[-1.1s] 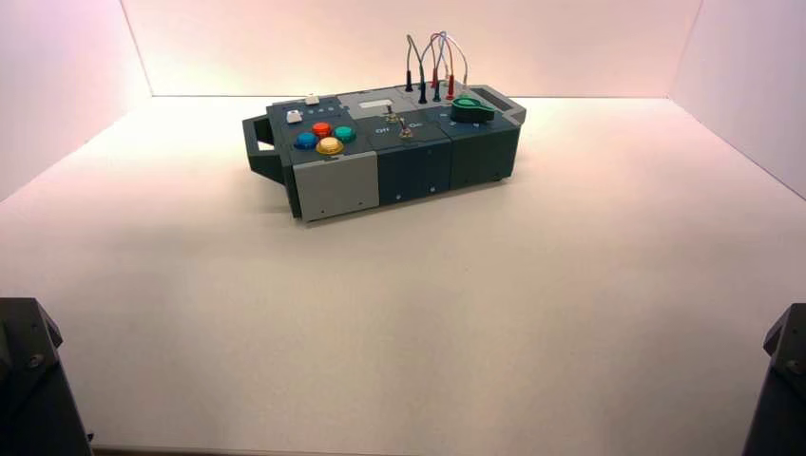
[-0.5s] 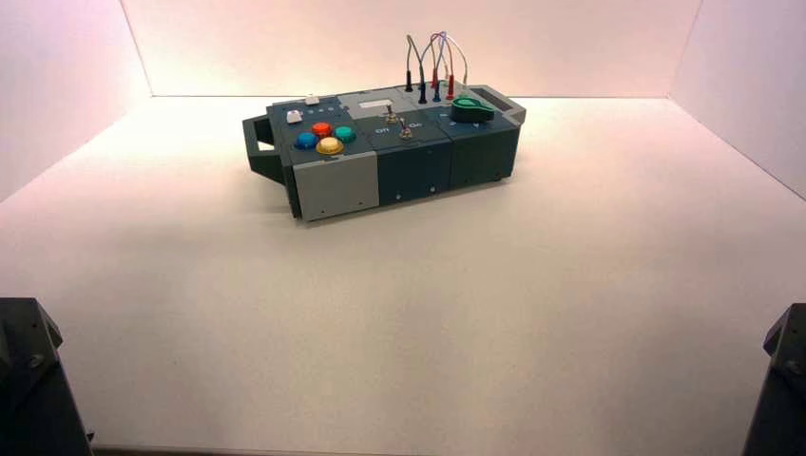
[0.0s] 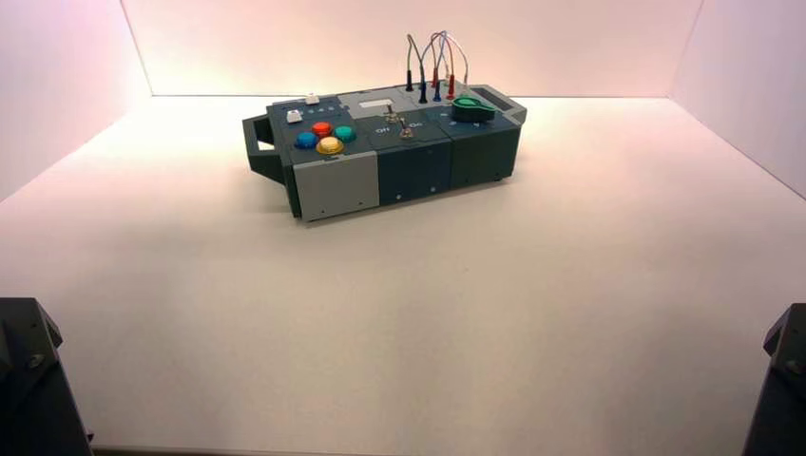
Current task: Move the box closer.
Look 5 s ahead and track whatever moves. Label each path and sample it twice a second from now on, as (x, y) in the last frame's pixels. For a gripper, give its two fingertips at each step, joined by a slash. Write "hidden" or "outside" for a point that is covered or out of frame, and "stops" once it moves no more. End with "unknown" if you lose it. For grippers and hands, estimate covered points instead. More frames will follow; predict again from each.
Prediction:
control box with buttons and wires: (385, 149) (385, 149) (385, 149) (385, 149) (385, 149) (385, 149) (387, 151) (390, 154) (392, 157) (402, 171) (409, 186)
robot's left gripper: outside outside (111, 27)/(214, 7) (148, 97)/(247, 77) (189, 136)/(278, 120) (206, 147)/(291, 131) (205, 159)/(290, 144) (205, 160)/(290, 145) (205, 168)/(285, 155) (206, 176)/(282, 168) (204, 173)/(281, 167)
robot's right gripper: outside outside outside (536, 37)/(609, 27) (514, 64)/(575, 51) (505, 69)/(563, 55) (494, 81)/(549, 65) (489, 111)/(542, 93) (505, 132)/(560, 113) (527, 160)/(589, 140) (549, 192)/(623, 173)

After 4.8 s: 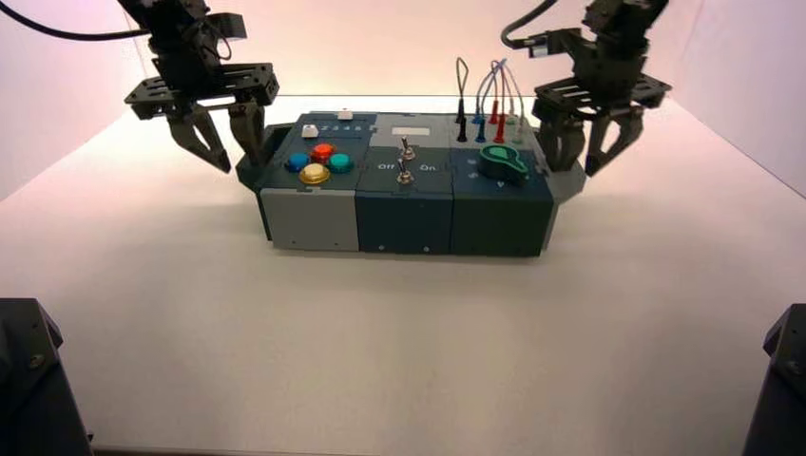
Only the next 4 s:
control box with buttons and wires: (408, 181) (410, 194) (409, 200) (408, 205) stops
robot's left gripper: (205, 166)/(281, 158) (199, 185)/(277, 181) (189, 202)/(259, 200) (187, 198)/(257, 197) (186, 199)/(257, 198) (187, 197)/(258, 195) (201, 163)/(268, 161) (216, 105)/(248, 103) (242, 65)/(243, 65)
robot's right gripper: (541, 182)/(611, 163) (553, 200)/(629, 181) (550, 200)/(626, 181) (553, 207)/(631, 188) (554, 209)/(634, 190) (556, 210)/(637, 192) (550, 189)/(629, 171) (546, 124)/(625, 110) (520, 49)/(558, 49)

